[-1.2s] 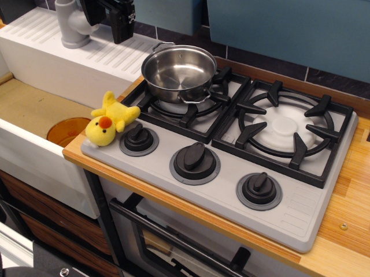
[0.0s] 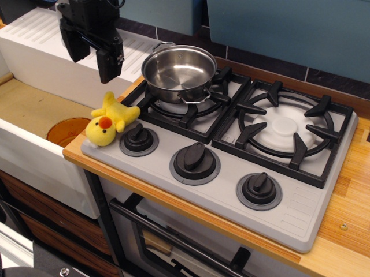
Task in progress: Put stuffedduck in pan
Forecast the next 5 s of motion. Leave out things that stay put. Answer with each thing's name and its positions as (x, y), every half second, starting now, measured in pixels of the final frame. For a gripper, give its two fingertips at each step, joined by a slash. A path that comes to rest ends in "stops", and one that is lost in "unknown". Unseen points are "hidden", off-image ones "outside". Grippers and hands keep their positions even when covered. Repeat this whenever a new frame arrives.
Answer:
yellow stuffed duck: (110, 120) (110, 120) (111, 120) (113, 120) (117, 121) (115, 120) (109, 102) (107, 57) (113, 31) (131, 36) (144, 53)
black robot gripper: (76, 61)/(105, 82) (82, 72)/(111, 94) (88, 83)/(117, 106) (96, 94)/(125, 118) (108, 105)/(131, 126) (111, 111)/(128, 126) (107, 93)/(123, 107) (107, 50)/(122, 64) (113, 25)/(128, 39) (130, 31)/(145, 44) (140, 43)/(158, 55)

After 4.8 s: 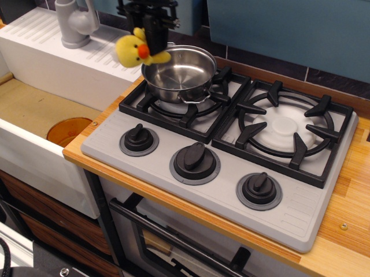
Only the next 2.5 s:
yellow stuffed duck: (140, 50) (150, 58) (159, 65) (162, 69) stops
black robot gripper: (139, 43)/(154, 55) (142, 42)/(163, 55) (144, 42)/(171, 55) (140, 26)/(169, 43) (152, 24)/(181, 45) (154, 21)/(180, 42)

